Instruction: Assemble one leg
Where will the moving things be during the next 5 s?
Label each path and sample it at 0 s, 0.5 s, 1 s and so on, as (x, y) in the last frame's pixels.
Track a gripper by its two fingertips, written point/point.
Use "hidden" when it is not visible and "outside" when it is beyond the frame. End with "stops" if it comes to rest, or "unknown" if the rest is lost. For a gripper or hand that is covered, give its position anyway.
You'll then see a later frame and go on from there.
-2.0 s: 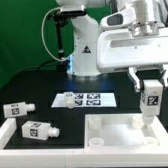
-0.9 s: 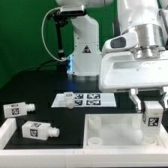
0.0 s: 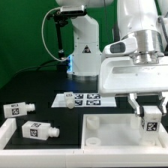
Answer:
gripper: (144, 115)/(158, 115) (136, 116)/(166, 115) (139, 121)/outside (130, 122)/(162, 119) (132, 121)/(162, 119) (140, 120)/(154, 121) (143, 119)/(150, 123) (145, 118)/(151, 123) (138, 117)/(165, 124) (139, 120)/outside (146, 120)/(161, 121)

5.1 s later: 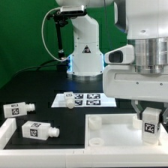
gripper: (146, 119)/(160, 121) (151, 119)/(157, 123) (144, 118)/(159, 125) (135, 120)/(164, 124) (138, 122)/(166, 122) (144, 122)/(157, 123) (147, 120)/(153, 125) (147, 119)/(156, 127) (145, 119)/outside (134, 123)/(166, 123) (143, 123)/(157, 123)

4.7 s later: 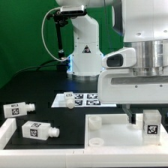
gripper: (136, 123)/(164, 123) (143, 122)/(157, 124) (147, 121)/(152, 126) (146, 119)/(158, 127) (137, 120)/(166, 124) (136, 124)/(163, 123) (142, 123)/(156, 124) (145, 121)/(151, 127) (148, 120)/(151, 126) (139, 120)/(164, 128) (134, 127)/(166, 128)

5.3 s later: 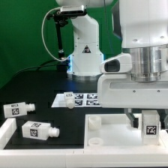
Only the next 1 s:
white table leg with markers: (150, 129) (145, 129) (146, 128)
white square tabletop: (124, 133) (121, 131) (121, 131)
gripper: (137, 127)/(163, 128) (139, 126)/(152, 129) (137, 125)/(151, 128)

